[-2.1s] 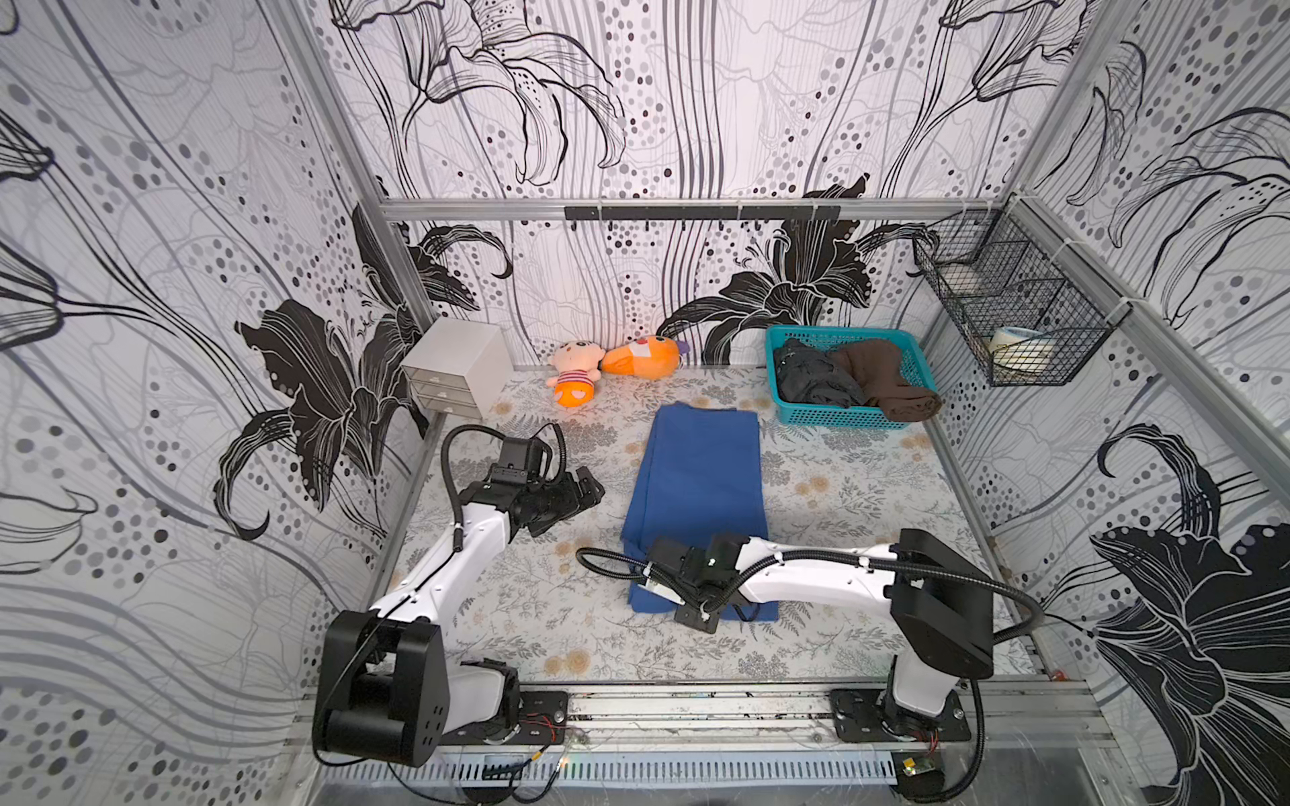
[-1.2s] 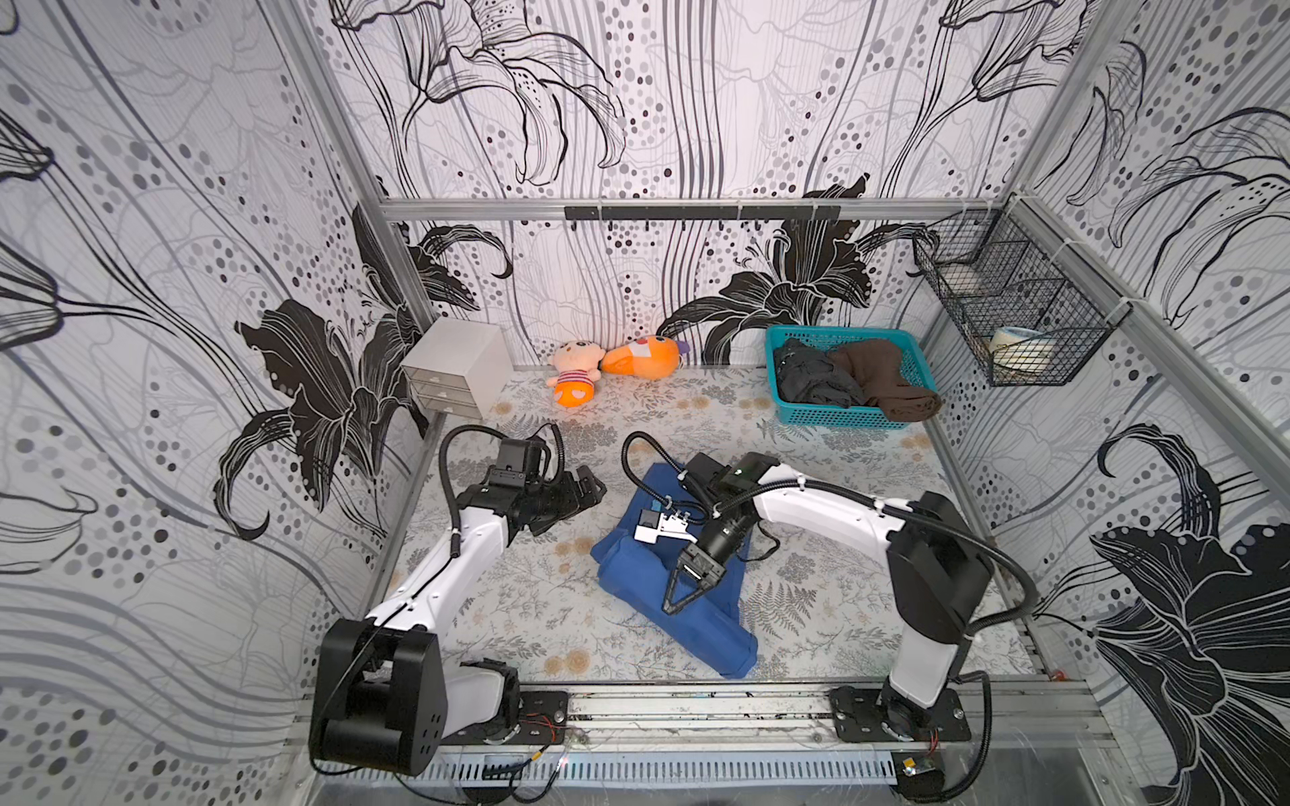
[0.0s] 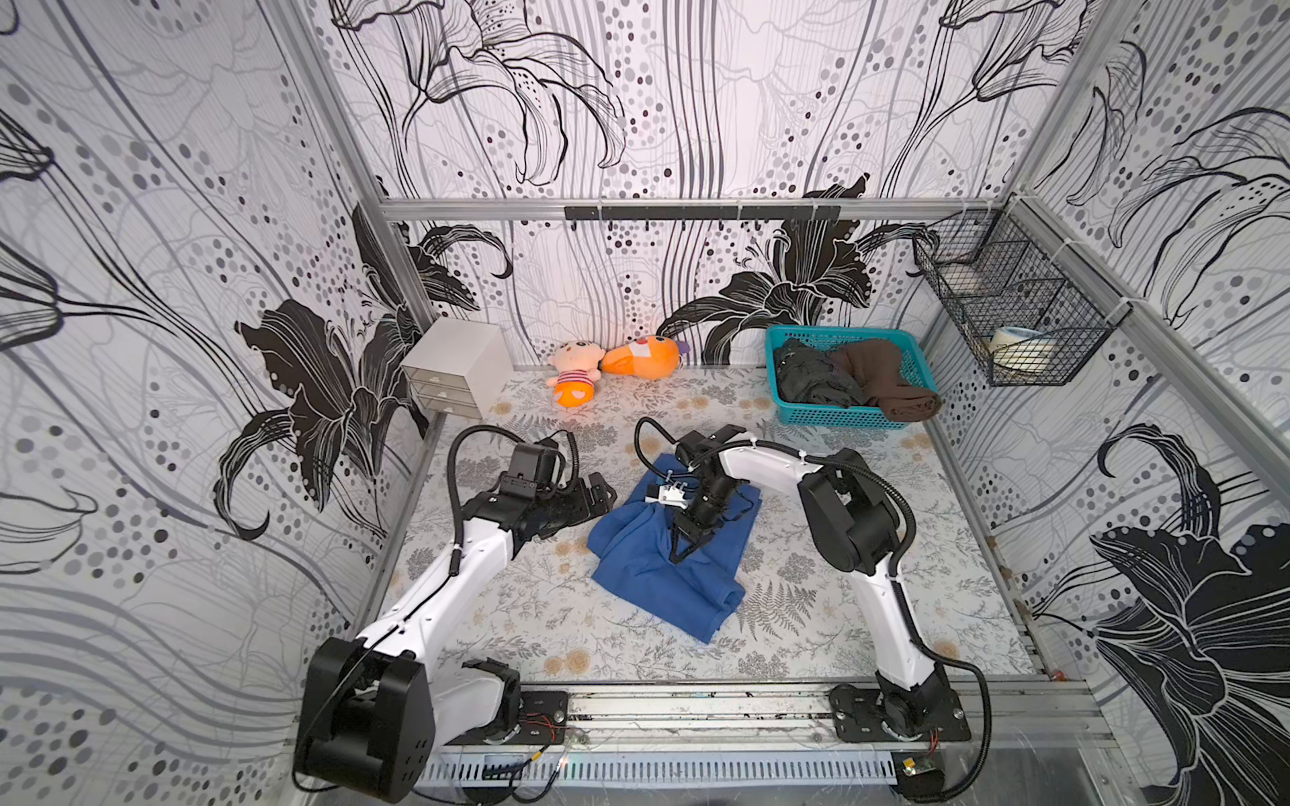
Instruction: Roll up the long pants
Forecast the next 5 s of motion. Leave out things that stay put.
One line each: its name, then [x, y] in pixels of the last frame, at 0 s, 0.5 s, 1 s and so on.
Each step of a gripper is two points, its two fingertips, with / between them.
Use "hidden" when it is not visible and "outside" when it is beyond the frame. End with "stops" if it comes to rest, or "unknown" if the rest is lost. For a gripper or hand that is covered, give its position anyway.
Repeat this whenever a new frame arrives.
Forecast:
blue long pants: [675, 546] [679, 544] [683, 536] [683, 534] [683, 534] [683, 534] [683, 531] [681, 518] [679, 511] [679, 511] [684, 501]
left gripper: [615, 498]/[599, 474] [655, 550]/[651, 522] [655, 553]/[653, 529] [653, 553]/[651, 528] [658, 541]/[653, 515] [664, 527]/[658, 501] [656, 530]/[652, 503] [632, 510]/[623, 481] [609, 501]/[598, 471] [597, 506]/[584, 476] [597, 506]/[584, 476]
right gripper: [671, 560]/[683, 554] [667, 556]/[681, 548] [687, 534]/[707, 540] [693, 535]/[712, 544] [689, 542]/[708, 555] [689, 541]/[710, 555] [696, 538]/[718, 553] [692, 539]/[720, 549] [681, 547]/[713, 553] [662, 550]/[695, 553] [652, 535]/[685, 538]

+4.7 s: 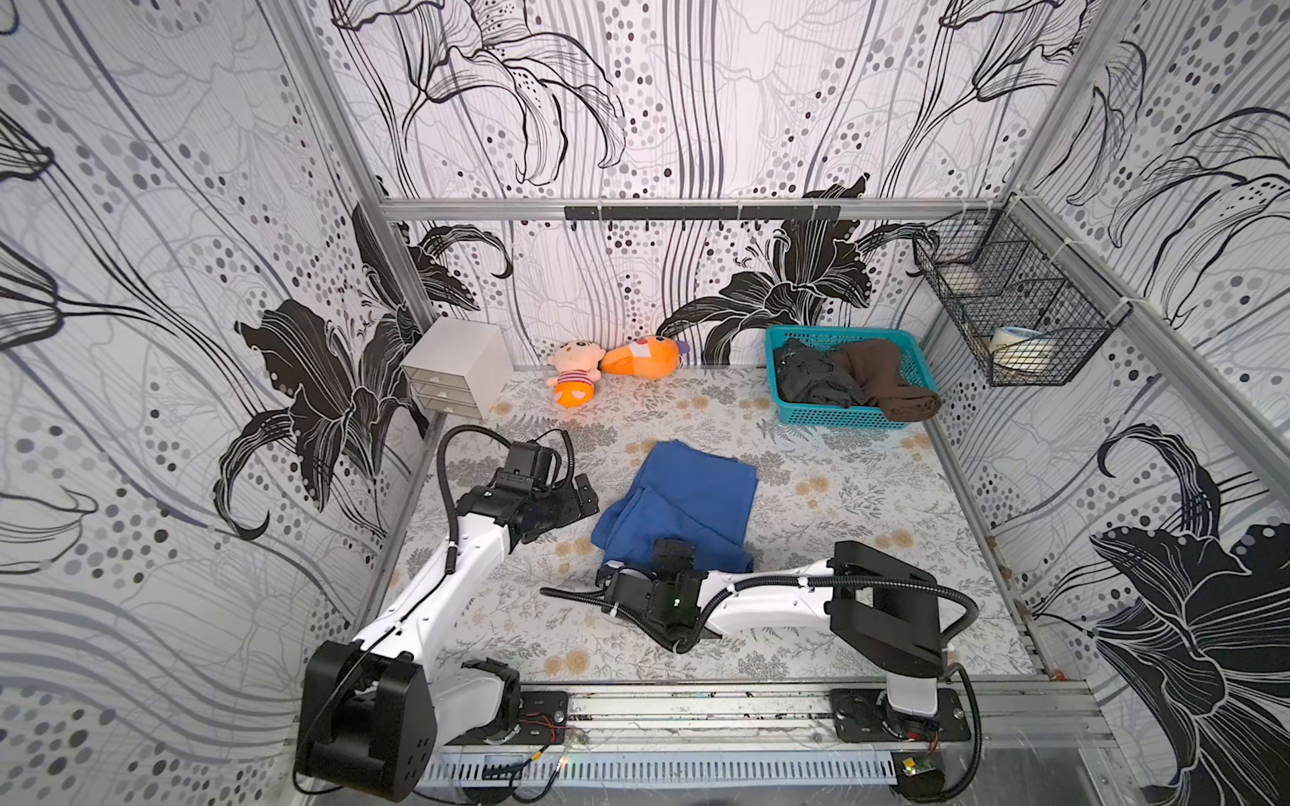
blue long pants: [679, 510] [687, 495] [684, 523] [669, 588] [662, 590] [663, 571] [670, 566] [671, 564] [679, 562] [681, 560] [683, 547]
left gripper: [597, 506]/[584, 476] [598, 506]/[584, 476] [599, 506]/[584, 476] [599, 507]/[585, 478] [602, 509]/[587, 478] [619, 521]/[607, 490] [638, 536]/[631, 506] [652, 540]/[648, 513] [667, 538]/[665, 512] [665, 532]/[663, 510] [666, 527]/[663, 505]
right gripper: [657, 542]/[691, 544] [648, 531]/[681, 534] [653, 566]/[684, 567] [663, 625]/[687, 621] [655, 602]/[668, 597] [656, 574]/[668, 569] [664, 567]/[676, 561] [665, 564]/[677, 558] [671, 560]/[683, 554] [681, 564]/[703, 578] [672, 564]/[701, 572]

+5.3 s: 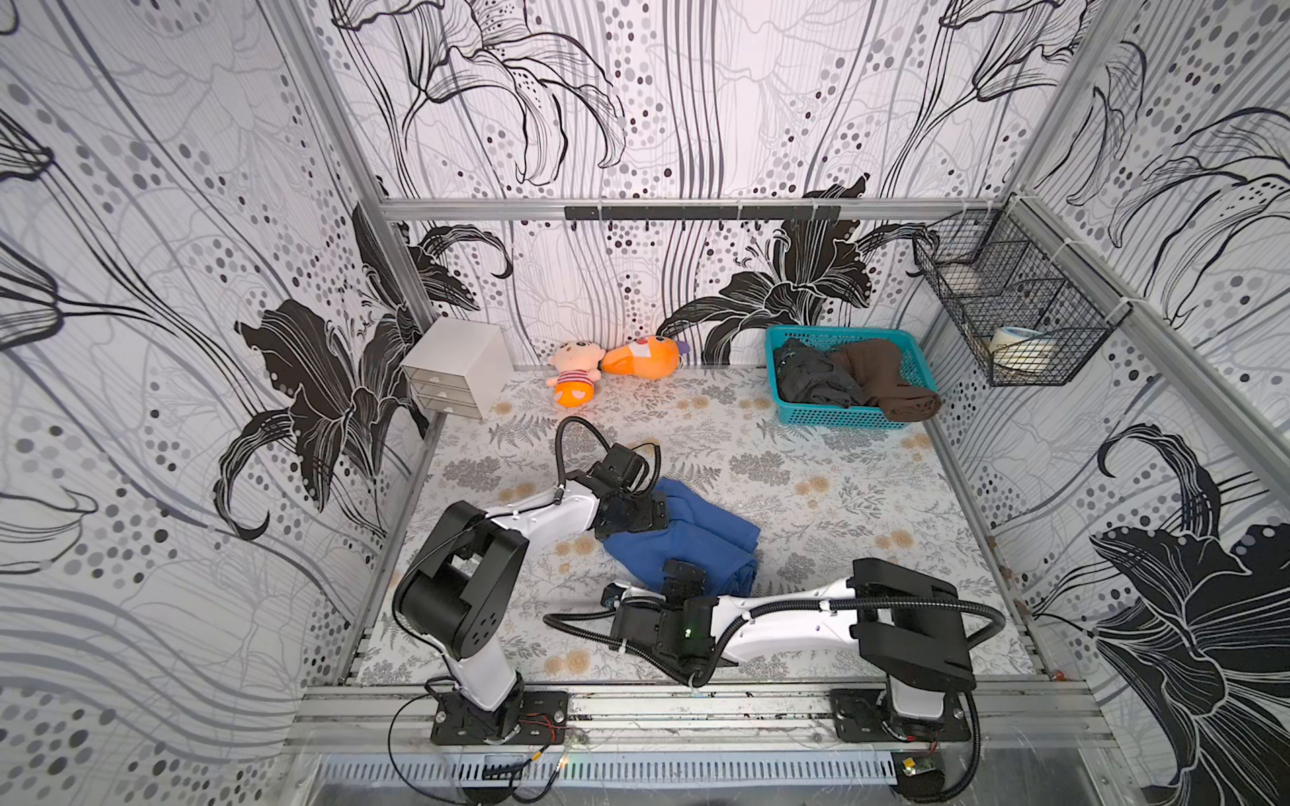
blue long pants: [683, 540] [687, 530] [686, 525] [677, 534] [662, 577] [671, 546] [679, 538] [678, 538] [684, 535] [703, 521] [700, 519]
left gripper: [667, 524]/[663, 502] [669, 521]/[664, 497] [667, 519]/[662, 496] [657, 519]/[653, 497] [629, 508]/[621, 481] [617, 528]/[609, 498] [641, 537]/[637, 505] [655, 517]/[651, 489] [667, 510]/[664, 486] [682, 501]/[678, 478] [678, 498]/[674, 476]
right gripper: [667, 564]/[699, 568] [680, 543]/[712, 551] [673, 532]/[705, 540] [655, 536]/[684, 542] [666, 596]/[687, 587] [669, 559]/[682, 553] [669, 545]/[681, 541] [670, 546]/[682, 541] [677, 540]/[691, 535] [698, 525]/[718, 529] [684, 531]/[704, 544]

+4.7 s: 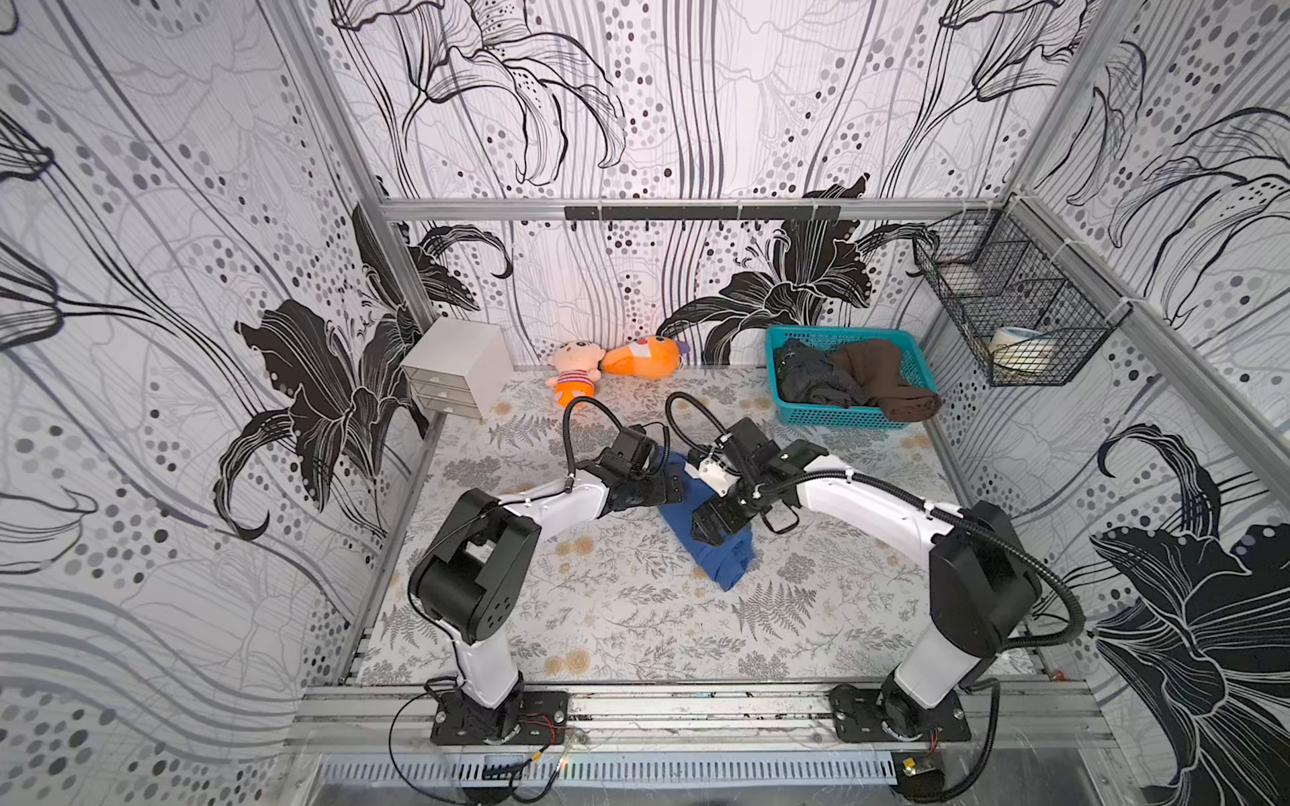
blue long pants: [703, 520] [697, 518] [697, 515] [718, 508] [752, 471] [793, 380] [854, 342] [857, 342] [895, 314] [924, 291] [874, 318]
left gripper: [685, 498]/[681, 476] [671, 498]/[667, 476] [667, 502]/[664, 478] [649, 513]/[645, 486] [638, 525]/[632, 494] [635, 529]/[631, 498] [637, 528]/[631, 498] [639, 523]/[632, 493] stops
right gripper: [693, 532]/[713, 542] [675, 530]/[695, 546] [678, 526]/[698, 540] [703, 519]/[724, 530] [741, 477]/[760, 488] [788, 380]/[801, 395] [847, 329]/[855, 347] [834, 335]/[847, 352] [863, 320]/[876, 340] [883, 308]/[897, 328] [827, 334]/[847, 345]

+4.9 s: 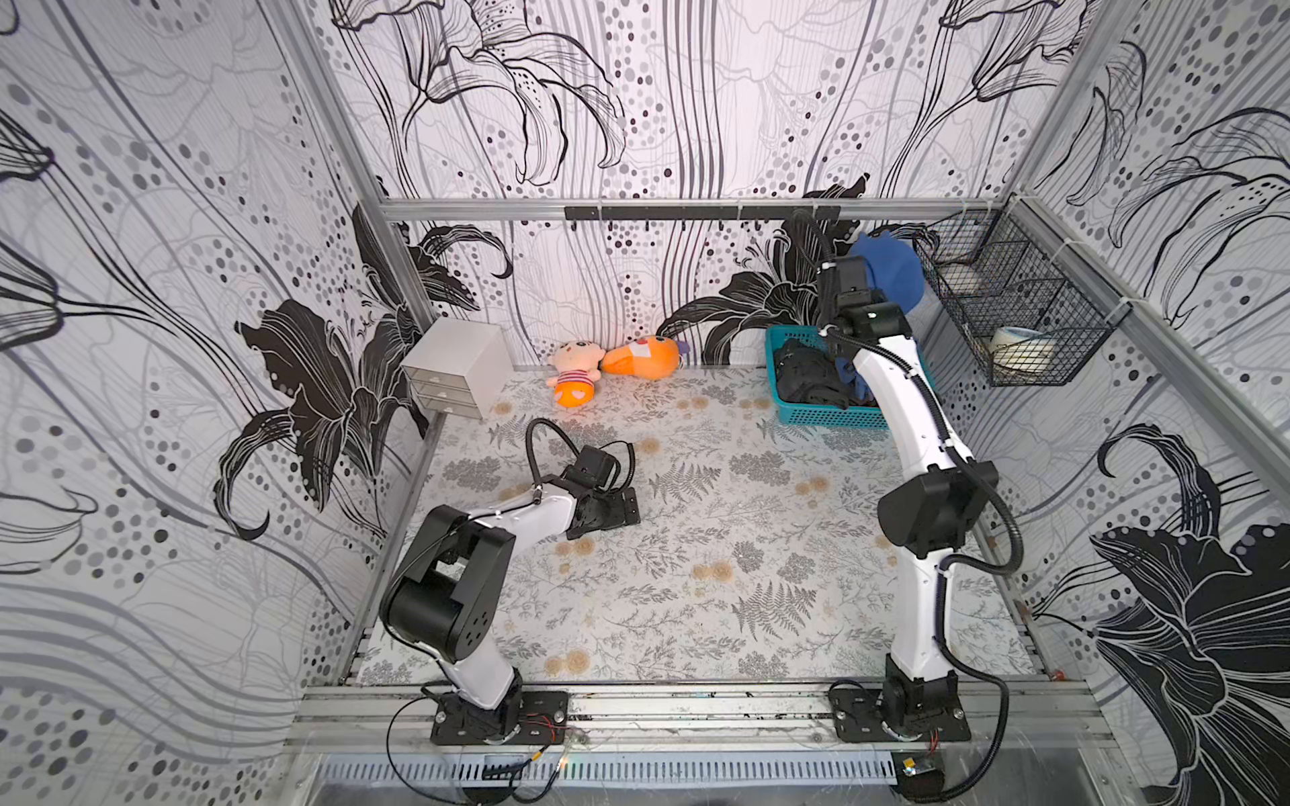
blue long pants: [879, 310] [854, 347] [851, 356] [855, 357] [862, 359] stops
left gripper: [639, 520]/[633, 488] [641, 518]/[633, 486] [641, 518]/[633, 486] [641, 518]/[633, 486] [639, 521]/[632, 489] [635, 534]/[629, 502] [621, 528]/[616, 494] [585, 512]/[580, 475] [549, 529]/[540, 490] [556, 514]/[546, 477] [556, 506]/[545, 469]
right gripper: [828, 330]/[849, 341] [822, 349]/[840, 361] [829, 352]/[847, 365] [841, 351]/[857, 365] [843, 357]/[857, 374] [846, 357]/[860, 376] [843, 384]/[852, 410] [831, 460]/[830, 495] [828, 488]/[825, 524] stops

